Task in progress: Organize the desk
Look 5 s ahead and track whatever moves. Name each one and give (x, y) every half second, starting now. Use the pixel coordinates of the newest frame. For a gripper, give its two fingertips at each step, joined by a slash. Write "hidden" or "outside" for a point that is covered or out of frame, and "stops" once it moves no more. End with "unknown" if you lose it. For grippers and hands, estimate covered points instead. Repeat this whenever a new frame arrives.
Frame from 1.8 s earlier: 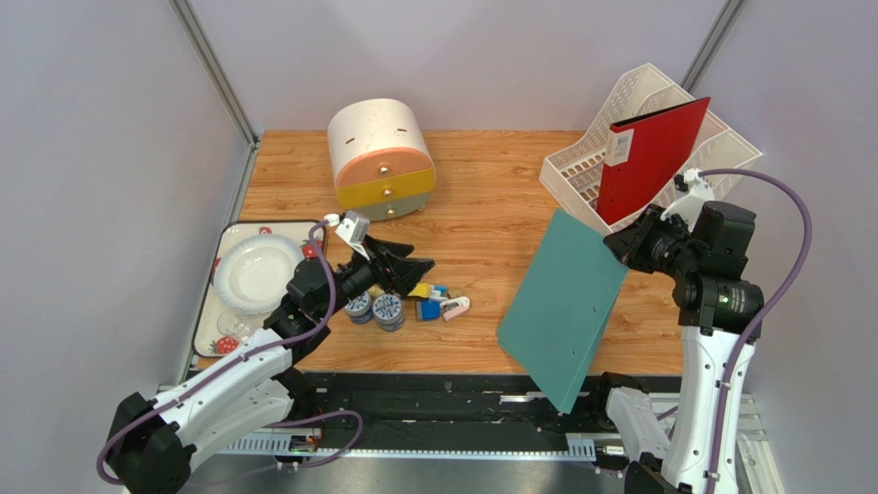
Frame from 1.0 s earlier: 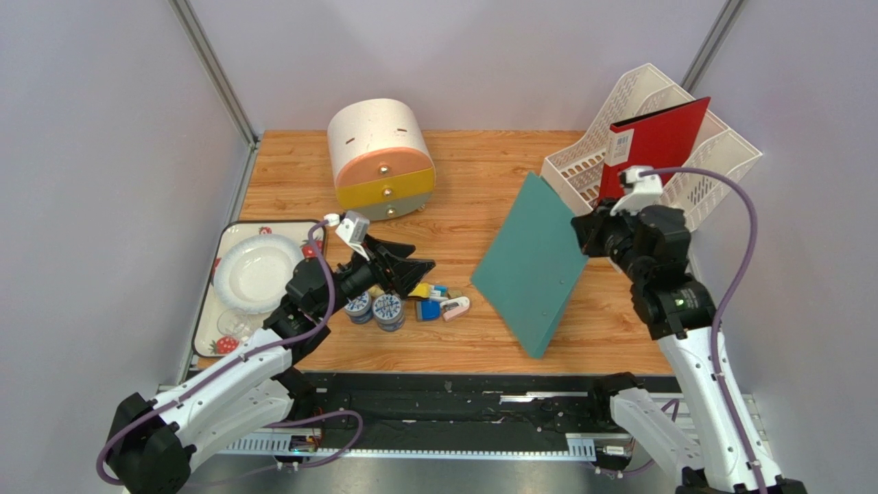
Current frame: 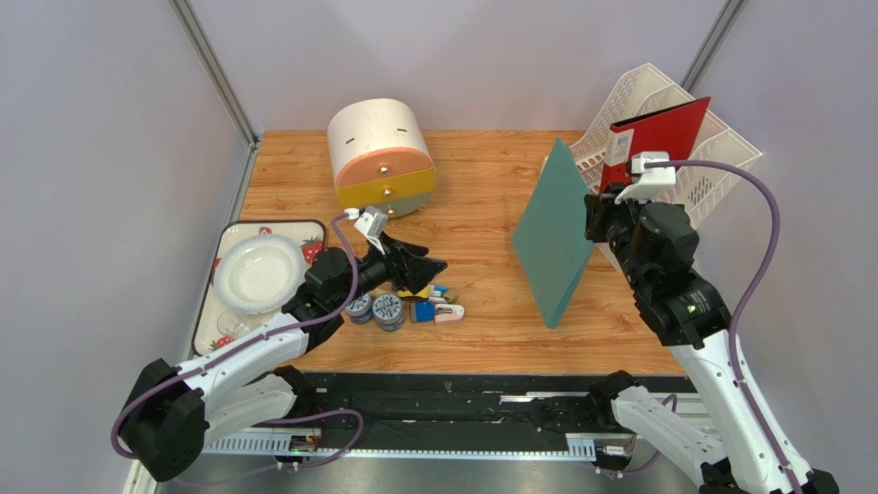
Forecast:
green folder: (554, 233) (563, 240) (561, 241) (555, 235) (583, 228) (667, 218) (702, 215) (712, 186) (716, 187) (708, 190) (705, 184)
robot's right gripper: (589, 197)/(590, 197) (587, 208)/(588, 208) (579, 218)/(582, 218) (570, 242)/(577, 241) (591, 237)/(591, 237) (690, 242)/(691, 243) (710, 235)/(711, 235) (703, 203)/(704, 204) (712, 196)/(713, 197) (705, 191)/(706, 192) (724, 176)/(724, 177)

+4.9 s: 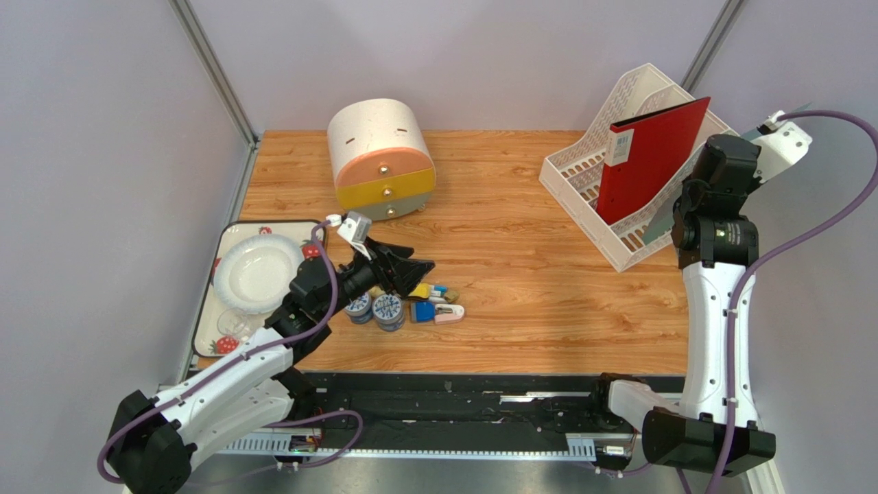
green folder: (707, 184) (694, 189) (680, 186) stops
robot's left gripper: (413, 249)/(433, 261) (413, 247)/(434, 259) (407, 247)/(430, 260) (373, 248)/(403, 258) (339, 253)/(373, 252) (325, 244)/(363, 240) (325, 195)/(363, 188) (316, 155)/(347, 143) (323, 147)/(348, 133) (332, 145)/(352, 133) (340, 147)/(358, 135)
robot's right gripper: (723, 176)/(723, 177) (703, 189)/(703, 189) (683, 167)/(712, 196) (622, 169)/(659, 185) (562, 225)/(590, 233) (518, 241)/(547, 245) (484, 197)/(513, 203) (443, 145)/(467, 155) (430, 121)/(449, 133) (418, 127)/(434, 140) (423, 130)/(437, 143)

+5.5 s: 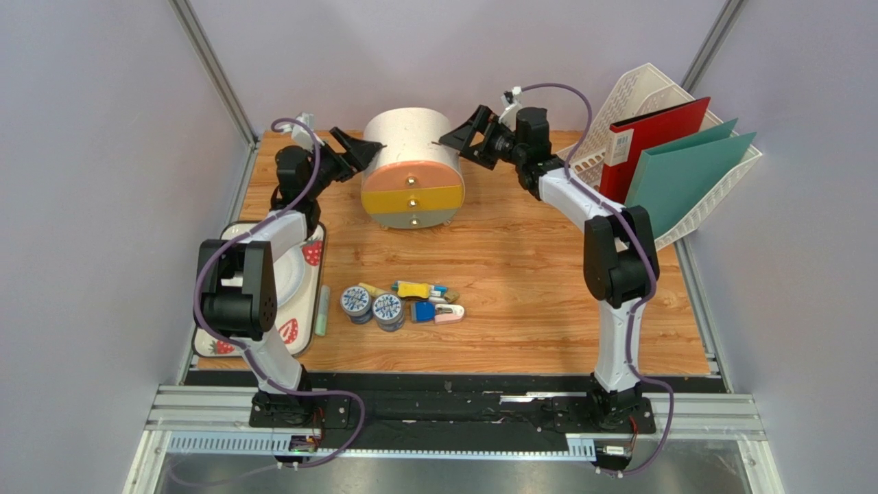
round white drawer cabinet: (413, 167) (436, 184) stops
orange drawer: (412, 176) (439, 193) (439, 193) (440, 192) (443, 186) stops
robot's left gripper: (364, 155)/(383, 145) (382, 178)/(402, 168) (380, 184)/(401, 175) (375, 182)/(398, 174) (374, 184)/(398, 177) stops
robot's right gripper: (441, 139)/(460, 152) (471, 140)/(503, 148) (477, 194)/(508, 199) (458, 211)/(488, 218) (460, 181)/(490, 188) (455, 186)/(482, 192) (451, 186)/(470, 191) (444, 183)/(455, 186) (447, 185)/(452, 187) (450, 186)/(456, 187) (447, 188)/(461, 191)

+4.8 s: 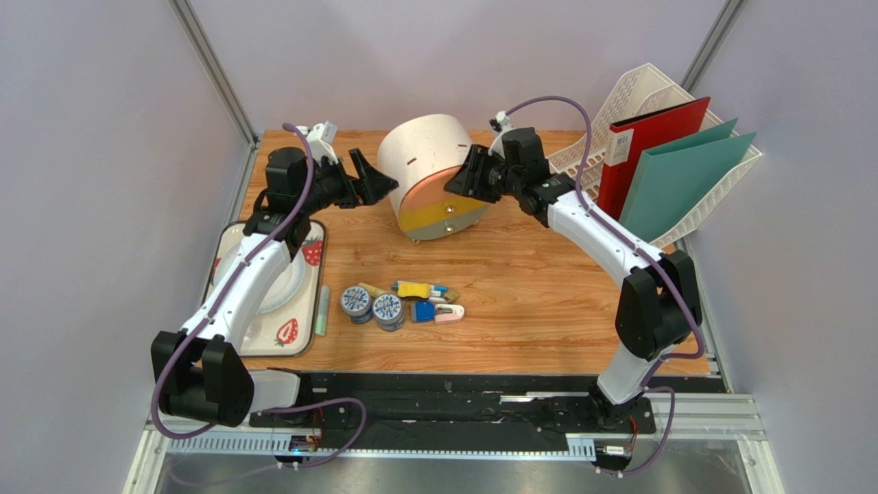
robot's left gripper: (371, 185)/(398, 183) (372, 185)/(398, 183) (372, 185)/(398, 183) (373, 187)/(398, 185) (373, 187)/(399, 185) (362, 192)/(391, 190) (337, 236)/(371, 233) (317, 283)/(352, 272) (312, 294)/(341, 282) (311, 299)/(331, 288) (316, 304)/(335, 294)
robot's right gripper: (447, 186)/(461, 190) (449, 188)/(457, 190) (453, 194)/(458, 196) (458, 207)/(464, 209) (458, 209)/(465, 211) (454, 212)/(478, 218) (476, 227)/(504, 232) (485, 232)/(515, 236) (484, 234)/(514, 239) stops

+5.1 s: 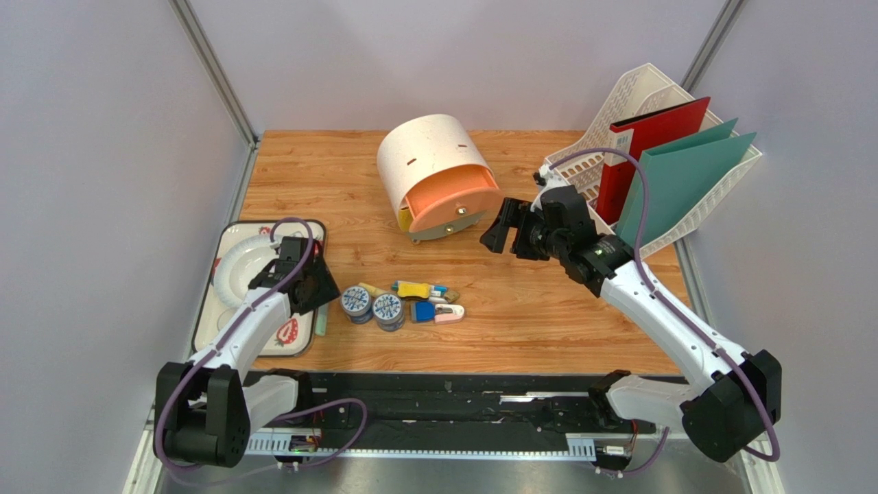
pale green highlighter: (322, 310) (327, 310) (331, 309) (335, 305) (332, 291) (335, 260) (361, 218) (399, 174) (429, 168) (443, 176) (446, 185)
robot's left gripper: (317, 304)/(336, 294) (319, 308)/(338, 299) (325, 305)/(340, 298) (332, 302)/(337, 300) (329, 286)/(334, 284) (329, 253)/(334, 252) (358, 210)/(363, 211) (405, 161)/(410, 164) (438, 158)/(442, 163) (451, 170)/(455, 174) (452, 181)/(455, 185)
robot's right gripper: (482, 239)/(513, 244) (482, 240)/(513, 244) (481, 241)/(512, 245) (481, 241)/(512, 245) (481, 241)/(512, 246) (482, 245)/(513, 249) (486, 247)/(517, 252) (492, 250)/(524, 254) (499, 253)/(531, 257) stops

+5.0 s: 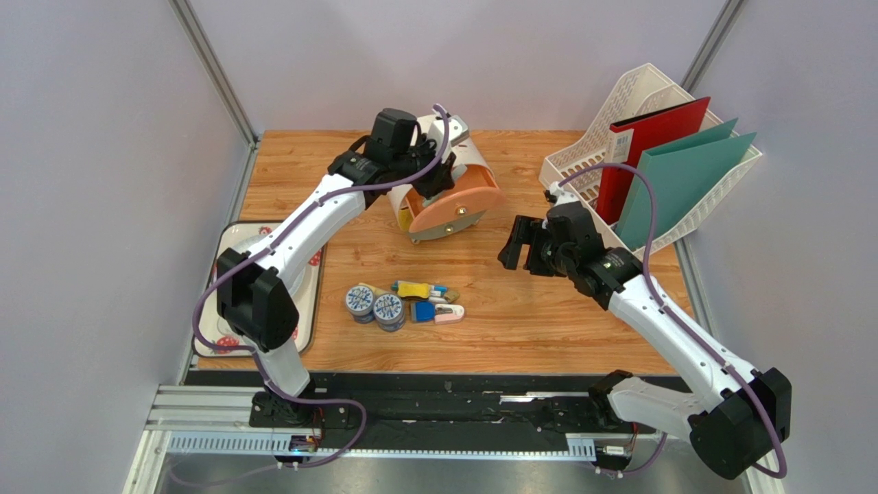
robot's left gripper: (452, 181)/(455, 185) (452, 181)/(458, 189) (441, 160)/(450, 171) (394, 201)/(409, 210) (392, 280)/(413, 289) (397, 331)/(426, 340) (380, 314)/(415, 316) (368, 305)/(403, 303) (362, 306)/(398, 303) (346, 310)/(384, 304) (343, 304)/(380, 298)
robot's right gripper: (501, 256)/(534, 261) (501, 256)/(533, 261) (500, 259)/(533, 264) (486, 290)/(516, 289) (484, 307)/(514, 305) (493, 311)/(524, 308) (486, 306)/(516, 304) (472, 303)/(502, 301) (463, 302)/(493, 297) (460, 306)/(490, 299) (433, 317)/(454, 297)

